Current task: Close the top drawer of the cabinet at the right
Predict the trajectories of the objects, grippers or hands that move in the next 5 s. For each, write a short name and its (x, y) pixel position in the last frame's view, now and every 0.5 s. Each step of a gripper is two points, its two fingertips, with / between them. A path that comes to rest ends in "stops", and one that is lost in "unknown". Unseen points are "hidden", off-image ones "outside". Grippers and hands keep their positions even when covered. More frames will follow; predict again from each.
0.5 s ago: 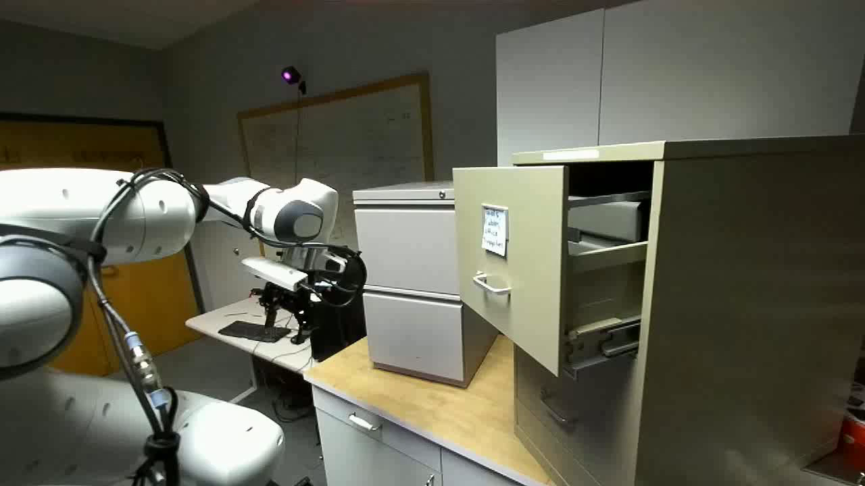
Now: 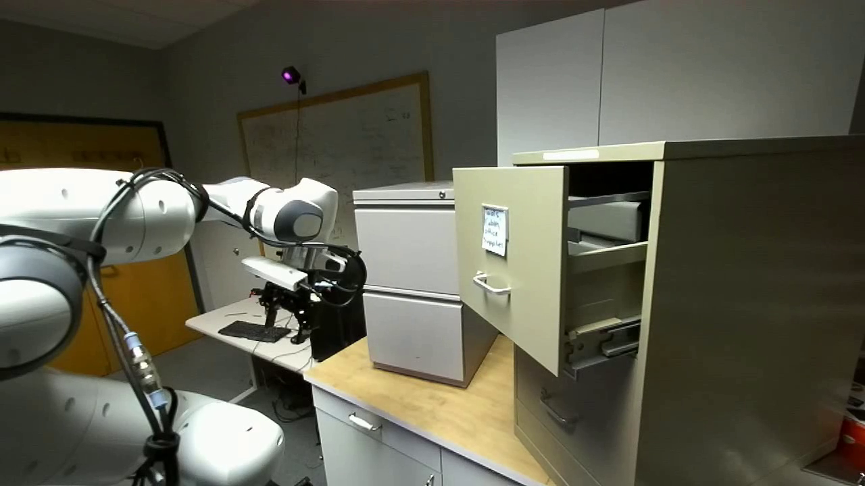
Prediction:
beige file drawer: (543, 258) (543, 258) (543, 258) (543, 258) (543, 258) (543, 258) (545, 258) (548, 257) (560, 255) (569, 252) (574, 251)
gripper: (299, 343)/(270, 328) (308, 341)/(280, 328) (352, 321)/(332, 319) (384, 293)/(382, 293) (418, 263)/(418, 263) (449, 249)/(449, 249) (465, 242)/(465, 242) (470, 241)/(469, 241) (487, 239)/(487, 239) (502, 237)/(502, 237) (511, 236)/(511, 235)

